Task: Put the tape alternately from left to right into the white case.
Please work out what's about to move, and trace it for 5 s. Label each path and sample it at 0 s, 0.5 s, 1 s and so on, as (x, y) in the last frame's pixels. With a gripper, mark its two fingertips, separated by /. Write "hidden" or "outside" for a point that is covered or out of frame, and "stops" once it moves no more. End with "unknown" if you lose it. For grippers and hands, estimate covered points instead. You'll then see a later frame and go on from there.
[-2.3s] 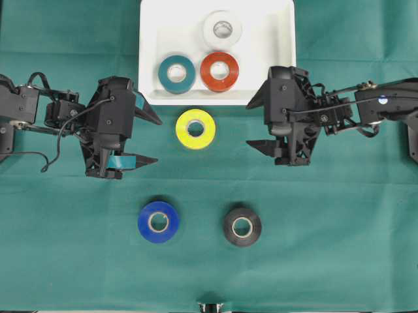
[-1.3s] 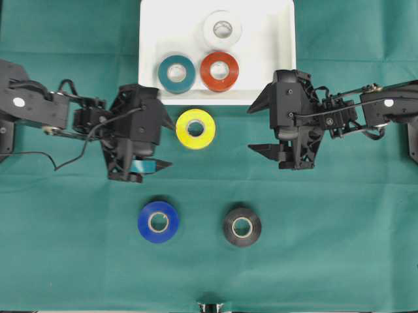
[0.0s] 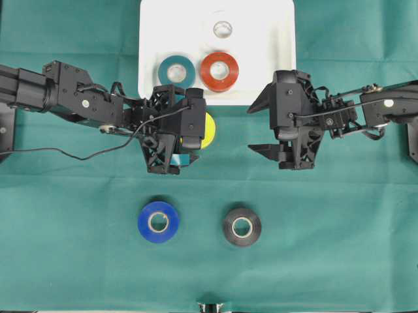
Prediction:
yellow tape roll: (196, 129) (195, 129) (194, 130) (198, 136) (213, 125) (231, 100) (249, 75) (257, 67) (258, 69) stops
robot's left gripper: (198, 121)/(196, 159) (196, 127)/(195, 151) (196, 133)/(195, 144) (204, 147)/(202, 160) (210, 145)/(208, 158) (230, 91)/(230, 103) (254, 69)/(253, 81) (262, 69)/(262, 81) (262, 56)/(262, 95) (262, 54)/(261, 96) (251, 58)/(250, 101)

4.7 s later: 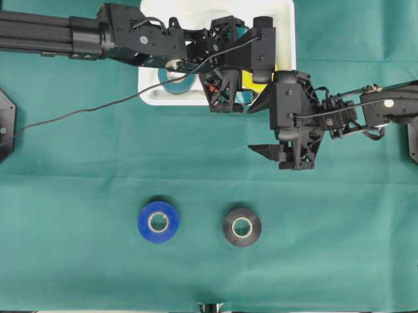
robot's left gripper: (260, 55)/(259, 97) (239, 59)/(238, 102) (199, 66)/(197, 110) (170, 86)/(166, 130) (165, 85)/(164, 129) stops
robot's right gripper: (250, 152)/(253, 111) (250, 152)/(253, 111) (250, 152)/(253, 111) (250, 152)/(252, 111) (250, 152)/(252, 111) (248, 153)/(251, 112) (241, 181)/(238, 139) (219, 195)/(216, 153) (184, 214)/(180, 171) (164, 221)/(163, 179) (157, 226)/(158, 186)

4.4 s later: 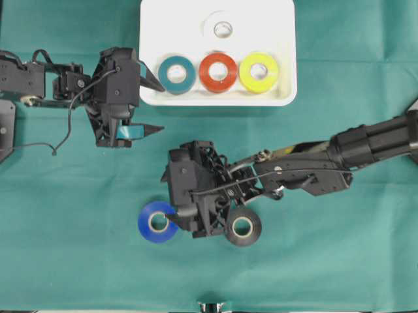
blue tape roll: (158, 222) (158, 222) (158, 222) (158, 222) (158, 217) (164, 217) (181, 211) (189, 168) (190, 114) (189, 73) (183, 48)
robot's right gripper: (165, 222)/(164, 180) (158, 226)/(159, 185) (154, 224)/(156, 185) (154, 215)/(156, 191) (155, 207)/(155, 202) (162, 206)/(163, 200) (181, 200)/(181, 194) (189, 157)/(190, 151) (191, 104)/(193, 99) (192, 58)/(195, 54) (184, 28)/(186, 24)

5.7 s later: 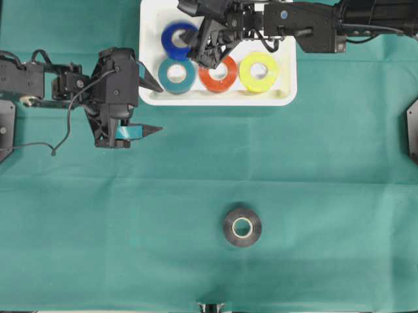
robot's left gripper: (162, 87)/(160, 131) (162, 87)/(160, 131) (162, 87)/(160, 131) (162, 87)/(161, 131) (162, 87)/(161, 131) (182, 109)/(180, 152) (216, 149)/(212, 193) (235, 176)/(237, 218) (236, 186)/(244, 227) (239, 194)/(247, 233) (242, 206)/(244, 221)
robot's right gripper: (180, 33)/(190, 17) (184, 50)/(201, 20) (199, 92)/(211, 58) (237, 123)/(243, 87) (271, 127)/(275, 91) (274, 128)/(279, 92) (275, 128)/(279, 92) (276, 128)/(281, 93) stops

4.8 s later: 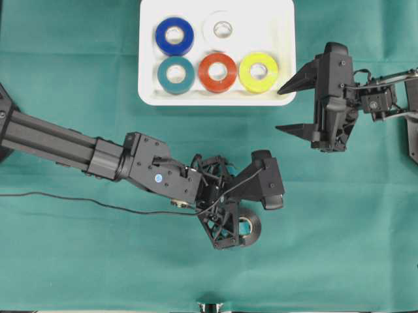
black tape roll: (242, 227) (241, 226) (233, 226) (236, 176) (241, 113) (247, 65) (245, 54) stops
robot's left gripper: (240, 195)/(247, 232) (241, 211)/(243, 221) (236, 208)/(237, 220) (238, 182)/(239, 193) (243, 101)/(246, 111) (247, 44)/(250, 54) (244, 35)/(248, 45) (241, 21)/(254, 61) (235, 40)/(244, 83) (203, 67)/(209, 111) (181, 78)/(184, 124)

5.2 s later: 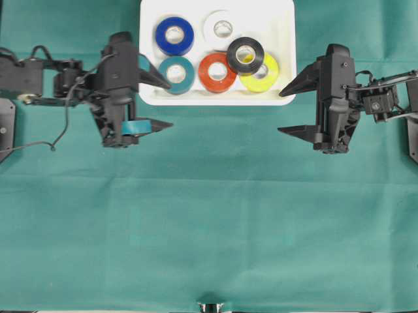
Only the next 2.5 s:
robot's left gripper: (170, 82)/(172, 129) (155, 84)/(155, 132) (154, 85)/(155, 132) (141, 81)/(141, 130) (114, 77)/(114, 128) (84, 74)/(83, 125)
robot's right gripper: (281, 132)/(285, 96) (281, 132)/(285, 97) (281, 132)/(285, 96) (294, 129)/(297, 93) (314, 128)/(316, 91) (339, 128)/(339, 89)

